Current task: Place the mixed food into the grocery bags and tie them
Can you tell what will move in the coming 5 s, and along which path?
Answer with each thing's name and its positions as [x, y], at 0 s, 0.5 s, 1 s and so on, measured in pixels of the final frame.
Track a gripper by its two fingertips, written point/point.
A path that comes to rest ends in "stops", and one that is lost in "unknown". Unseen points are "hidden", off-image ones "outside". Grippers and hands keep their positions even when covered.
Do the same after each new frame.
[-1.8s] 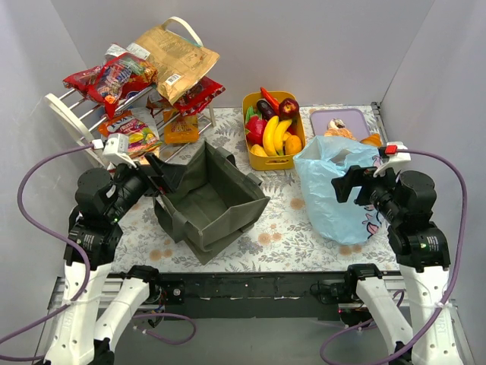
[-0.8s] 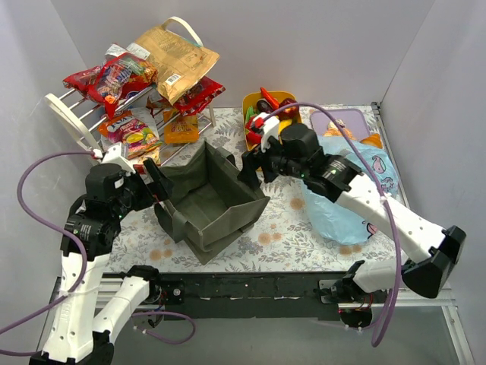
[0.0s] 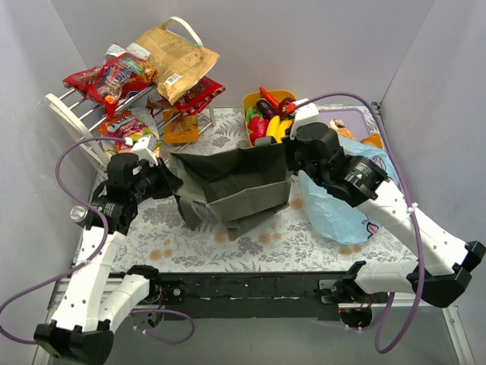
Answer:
green fabric bag: [232, 189] [247, 189] [260, 190] stops
large red snack bag: [112, 80] [112, 80] [112, 80] [112, 80] [112, 80] [112, 80] [112, 80] [111, 79] [109, 77] [111, 77] [147, 84]
robot's left gripper: [179, 180]/[181, 180] [195, 172]/[203, 172] [164, 135]/[192, 141] [126, 89]/[161, 86] [93, 51]/[134, 40] [108, 63]/[142, 53] [106, 69]/[139, 59] [111, 69]/[132, 63] [117, 68]/[119, 67] [109, 67]/[111, 66] [123, 59]/[125, 59]
robot's right gripper: [288, 148]/[288, 148] [305, 166]/[305, 166] [306, 169]/[306, 169] [302, 167]/[302, 167] [295, 172]/[295, 172] [294, 174]/[294, 174] [291, 175]/[291, 175] stops

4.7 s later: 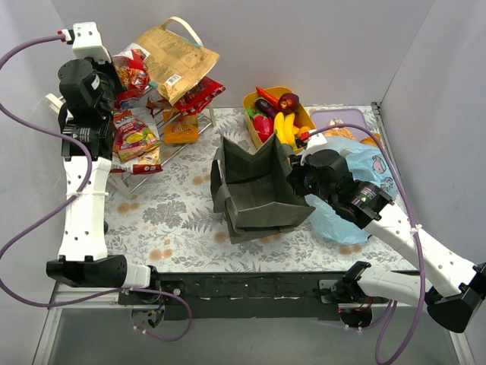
large red snack bag: [114, 79] [176, 88] [236, 134] [253, 164] [252, 169] [252, 174] [252, 179] [251, 184] [248, 189] stops
robot's left gripper: [109, 63]/[111, 63] [157, 61]/[159, 62] [223, 104]/[224, 105] [244, 148]/[244, 149] [256, 176]/[256, 177] [229, 136]/[252, 150] [224, 181]/[244, 180] [233, 167]/[235, 167] [207, 149]/[236, 152] [121, 65]/[151, 54] [115, 76]/[137, 61]
robot's right gripper: [288, 177]/[288, 177] [291, 176]/[291, 176] [293, 175]/[293, 175] [298, 174]/[298, 174] [300, 174]/[300, 174] [303, 172]/[303, 172] [299, 172]/[299, 172] [300, 162]/[300, 162] [296, 168]/[296, 168] [292, 168]/[292, 168] [290, 170]/[290, 170]

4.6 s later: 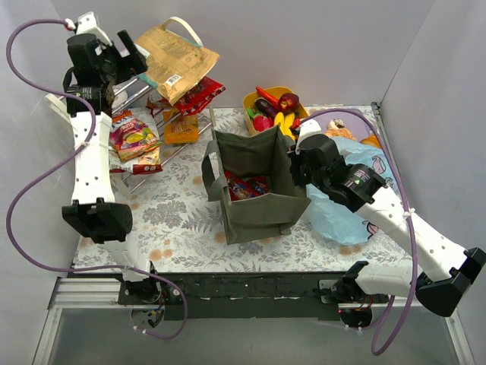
robot's left gripper: [116, 69]/[144, 57] [116, 76]/[137, 60] [126, 75]/[142, 62] [133, 80]/[147, 70] [134, 80]/[148, 70] [131, 78]/[151, 66] [122, 55]/[146, 50] [134, 71]/[154, 64] [133, 76]/[153, 67] [133, 79]/[152, 70] [141, 71]/[146, 68]

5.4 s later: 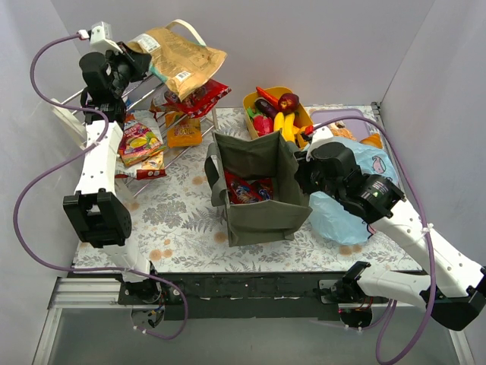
green fabric bag: [259, 189] [260, 189] [260, 189] [260, 189] [262, 190] [268, 191] [269, 190] [255, 171] [225, 182] [207, 175] [207, 176]
large red snack bag: [250, 191] [250, 191] [250, 191] [251, 193] [253, 195] [257, 198] [256, 197] [245, 177] hidden hidden hidden
brown paper pouch: [178, 60] [193, 41] [248, 133] [259, 160] [264, 183] [267, 190] [262, 186] [244, 167] [224, 179] [205, 174] [207, 172]
robot's left gripper: [149, 55]/[151, 54] [158, 26]/[159, 26] [202, 98]/[203, 99] [229, 147]/[230, 148] [257, 172]/[258, 172] [236, 144]/[265, 153] [221, 184]/[244, 186] [218, 159]/[220, 159] [183, 161]/[184, 161] [151, 144]/[174, 144] [157, 106]/[189, 111]
robot's right gripper: [296, 175]/[296, 175] [295, 172]/[296, 172] [299, 170]/[300, 170] [302, 170]/[303, 170] [304, 171]/[304, 171] [302, 173]/[302, 173] [301, 173]/[301, 173] [289, 157]/[289, 157] [252, 182]/[252, 182] [215, 184]/[231, 176] [293, 143]/[319, 140]

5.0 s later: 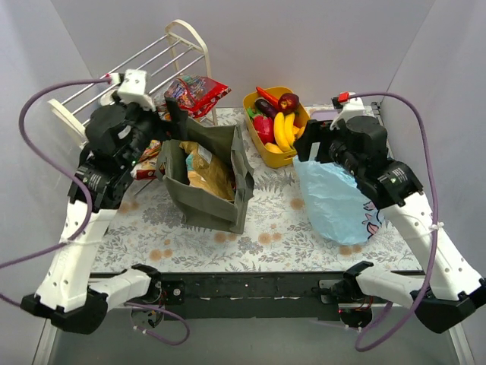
light blue plastic bag: [345, 189] [342, 192] [325, 203] [318, 202] [319, 203] [319, 203] [318, 199] [315, 203] [311, 205] [308, 207] [300, 207]
robot's left gripper: [157, 106]/[189, 111] [249, 116]/[274, 128] [258, 129]/[280, 141] [259, 138]/[279, 152] [251, 138]/[271, 155] [249, 138]/[268, 156] [282, 151]/[294, 182] [282, 154]/[297, 184] [273, 146]/[288, 179] [284, 161]/[285, 162] [274, 161]/[275, 162]
robot's right gripper: [293, 143]/[320, 140] [307, 179]/[322, 177] [278, 213]/[278, 213] [271, 216]/[290, 210] [283, 185]/[304, 181] [287, 192]/[295, 187] [296, 159]/[296, 159] [295, 160]/[295, 160] [293, 158]/[293, 158] [289, 153]/[289, 153] [284, 175]/[302, 161]

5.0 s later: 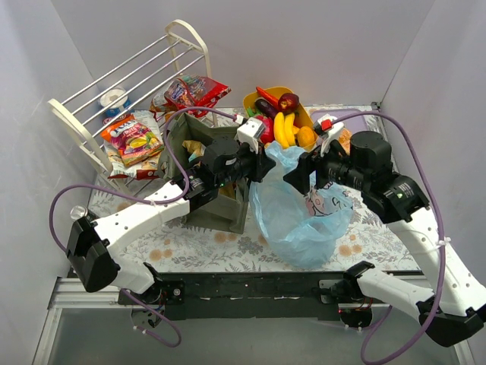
light blue plastic bag: [300, 207] [301, 211] [301, 206] [296, 209] [293, 217] [293, 224] [289, 216] [290, 212] [289, 216] stops
robot's left gripper: [274, 162]/[275, 162] [276, 164]/[277, 164] [274, 172]/[280, 177] [252, 145]/[272, 172] [275, 149]/[290, 174] [283, 153]/[294, 170] [274, 159]/[275, 160] [255, 168]/[256, 169] [252, 172]/[253, 173] [252, 177]/[253, 178] [251, 176]/[252, 177]
robot's right gripper: [284, 176]/[301, 162] [282, 161]/[293, 152] [289, 127]/[289, 127] [280, 137]/[280, 137] [272, 147]/[272, 147] [270, 154]/[270, 154] [265, 155]/[277, 144] [291, 152]/[304, 150] [289, 174]/[306, 173] [276, 131]/[296, 129] [274, 131]/[292, 128]

